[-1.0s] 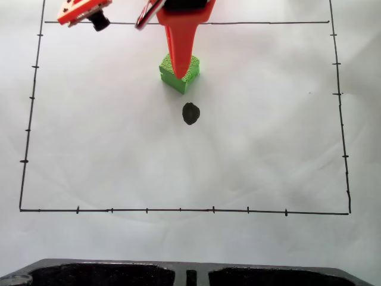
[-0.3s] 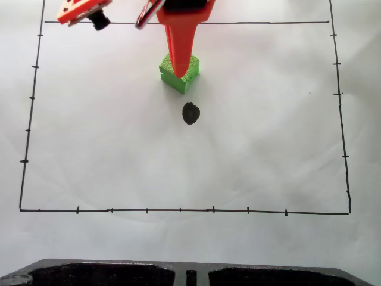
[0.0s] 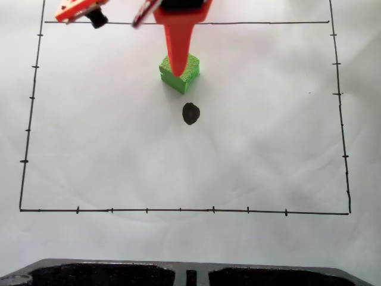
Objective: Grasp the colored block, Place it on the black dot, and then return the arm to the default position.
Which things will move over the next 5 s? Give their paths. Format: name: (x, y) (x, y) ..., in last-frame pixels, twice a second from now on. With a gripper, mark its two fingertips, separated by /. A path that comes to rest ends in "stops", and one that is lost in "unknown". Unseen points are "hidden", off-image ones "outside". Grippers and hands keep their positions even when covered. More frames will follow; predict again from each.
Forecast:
green textured block: (179, 69) (179, 69) (179, 69) (179, 69) (179, 69) (179, 69) (179, 69) (180, 68) (180, 65) (184, 90) (188, 111)
orange gripper: (177, 75)/(176, 71) (168, 73)/(168, 69) (164, 43)/(163, 41) (166, 52)/(169, 40) (162, 73)/(173, 42) (158, 94)/(177, 45) (167, 99)/(184, 54) (173, 86)/(185, 56) (175, 80)/(183, 52) (183, 105)/(185, 77) (189, 128)/(187, 97)

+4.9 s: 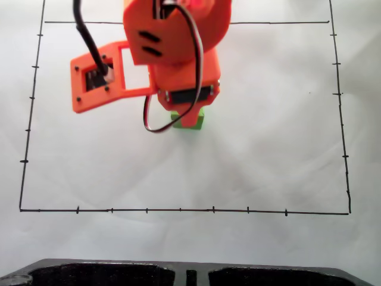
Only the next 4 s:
orange gripper: (189, 126)/(188, 98) (189, 137)/(186, 97) (189, 148)/(185, 95) (196, 120)/(178, 63) (187, 76)/(173, 38) (173, 43)/(173, 34) (175, 55)/(174, 48) (176, 66)/(176, 61) (177, 73)/(177, 70)

